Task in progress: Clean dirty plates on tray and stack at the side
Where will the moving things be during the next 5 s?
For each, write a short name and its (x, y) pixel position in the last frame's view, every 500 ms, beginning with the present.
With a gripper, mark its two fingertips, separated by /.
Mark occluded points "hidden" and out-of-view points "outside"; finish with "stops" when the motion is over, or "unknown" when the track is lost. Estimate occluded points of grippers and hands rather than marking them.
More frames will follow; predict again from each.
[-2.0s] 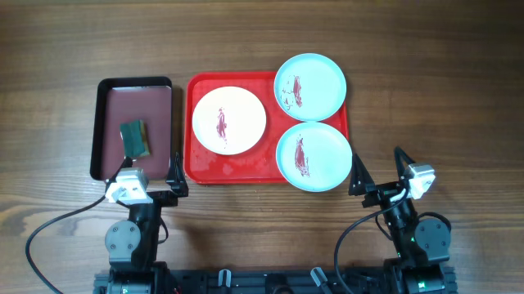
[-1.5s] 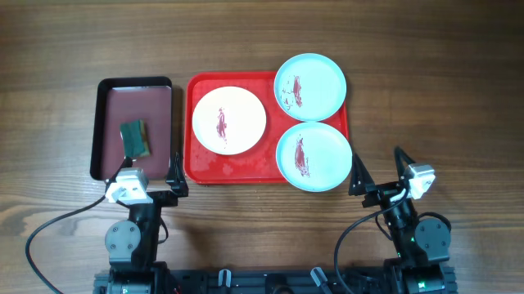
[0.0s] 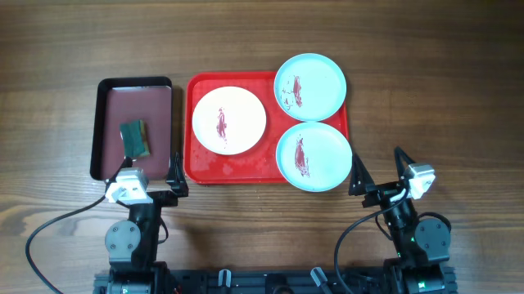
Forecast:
robot's left gripper: (131, 157)/(173, 154) (131, 157)/(173, 154) (131, 157)/(173, 154) (131, 157)/(173, 154) (131, 157)/(173, 154) (131, 157)/(173, 154) (132, 157)/(174, 154) (151, 146)/(191, 154) (146, 103)/(188, 105) (144, 108)/(184, 98) (133, 111)/(173, 98)
robot's right gripper: (355, 155)/(395, 148) (355, 155)/(395, 148) (355, 155)/(395, 148) (355, 155)/(395, 148) (355, 155)/(395, 148) (355, 155)/(395, 148) (357, 154)/(396, 148) (349, 158)/(385, 148) (338, 123)/(378, 104) (285, 86)/(317, 72) (256, 96)/(282, 87)

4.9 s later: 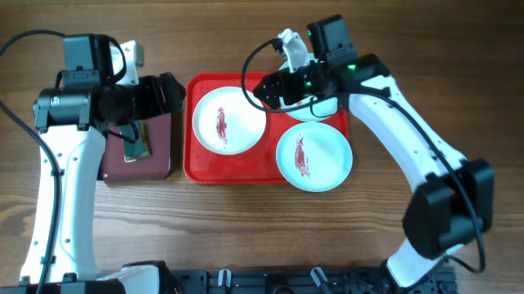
green and yellow sponge: (135, 139) (135, 139) (135, 139) (135, 139) (135, 139) (136, 140) (139, 142) (134, 131) (139, 126) (168, 113) (206, 122)
robot's left gripper: (142, 104)/(182, 93) (124, 120)/(161, 105) (119, 119)/(159, 102) (115, 125)/(151, 107) (119, 132)/(149, 120) (125, 141)/(147, 131) (139, 142)/(139, 142) (131, 121)/(131, 121) (140, 118)/(140, 118) (152, 111)/(153, 111) (218, 115)/(218, 115)
robot's right gripper: (255, 93)/(280, 82) (256, 113)/(273, 108) (261, 113)/(268, 112) (264, 114)/(264, 114) stops

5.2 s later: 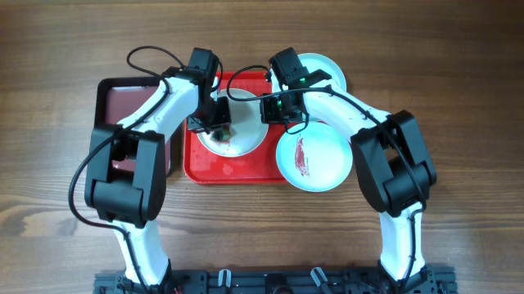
white plate: (233, 123) (235, 123) (234, 120) (230, 121) (226, 122) (225, 121) (225, 120) (224, 129) (228, 123) stops
green and yellow sponge: (220, 132) (234, 137) (228, 118) (234, 125) (239, 130) (236, 128) (234, 126) (221, 140) (248, 136) (230, 119) (208, 139)
robot's left gripper: (221, 127)/(221, 127) (237, 132)/(237, 132) (224, 112)/(224, 112) (215, 132)/(215, 132) (236, 124)/(236, 124) (215, 135)/(215, 135) (246, 126)/(246, 126) (217, 137)/(217, 137) (250, 130)/(250, 130) (217, 118)/(217, 118) (202, 136)/(202, 136)

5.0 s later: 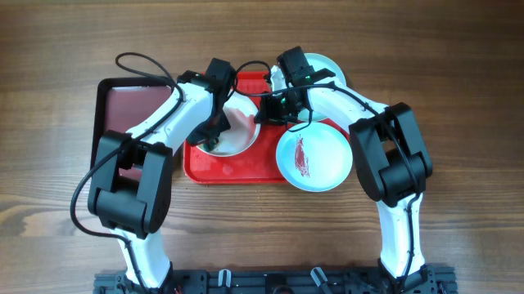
white plate: (224, 123) (224, 119) (233, 115) (247, 112) (254, 91) (250, 77) (235, 113) (230, 131) (230, 132) (230, 132) (227, 116)
green and yellow sponge: (210, 141) (176, 101) (164, 95) (162, 103) (161, 106) (161, 106) (161, 106) (161, 106) (161, 106) (161, 104) (190, 101)
robot's left gripper: (203, 138)/(203, 138) (173, 83)/(173, 83) (153, 104)/(154, 104) (155, 101)/(155, 101) (155, 101)/(155, 101) (155, 101)/(155, 101) (155, 101)/(155, 101) (155, 101)/(155, 101) (155, 100)/(155, 100) (156, 98)/(156, 98) (184, 94)/(184, 94)
robot's right gripper: (256, 120)/(256, 120) (256, 121)/(257, 121) (270, 118)/(271, 118) (278, 106)/(279, 106) (280, 85)/(280, 85) (275, 77)/(276, 77) (272, 103)/(273, 103) (255, 122)/(271, 122) (252, 105)/(266, 101) (258, 117)/(263, 117) (262, 116)/(262, 116)

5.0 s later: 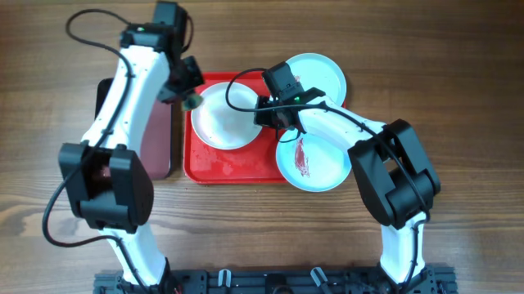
white plate: (227, 115) (231, 113) (235, 111) (235, 109) (234, 114) (242, 98) (246, 94) (247, 103) (351, 94) (400, 113) (396, 118)
green and yellow sponge: (192, 100) (215, 115) (239, 129) (214, 113) (158, 102) (143, 117) stops
robot's left gripper: (189, 93)/(189, 93) (210, 126)/(210, 126) (239, 131)/(239, 131) (211, 104)/(211, 104) (148, 90)/(149, 90) (135, 113)/(135, 113) stops
robot's right gripper: (262, 116)/(262, 116) (265, 115)/(265, 115) (268, 113)/(269, 113) (268, 113)/(269, 113) (268, 116)/(268, 116) (266, 95)/(266, 95) (265, 80)/(265, 80) (267, 106)/(267, 106) (419, 104)/(419, 104) (428, 139)/(429, 139) (395, 121)/(412, 135)

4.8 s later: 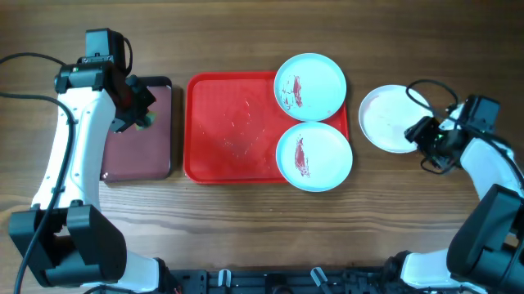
light blue plate: (314, 157) (314, 157) (314, 157) (314, 157) (307, 163) (242, 136) (244, 136) (243, 136) (238, 136) (234, 136) (233, 135)
green and yellow sponge: (145, 120) (145, 120) (145, 120) (145, 120) (145, 120) (145, 120) (145, 120) (147, 118) (157, 118) (188, 127) (214, 137)
robot's left gripper: (138, 113)/(138, 113) (138, 113)/(138, 113) (138, 113)/(138, 113) (138, 113)/(138, 113) (138, 113)/(138, 113) (138, 113)/(138, 113) (138, 113)/(138, 113) (138, 111)/(138, 111) (142, 111)/(143, 111) (185, 116)/(185, 116) (214, 135)/(214, 135)
robot's right gripper: (406, 132)/(422, 146) (370, 146)/(389, 157) (344, 174)/(354, 178) (345, 172)/(349, 174) (342, 170)/(342, 170) (280, 142)/(280, 142) (267, 126)/(283, 128) (267, 123)/(277, 121) (271, 132)/(274, 132) (268, 133)/(268, 133) (267, 134)/(268, 134)

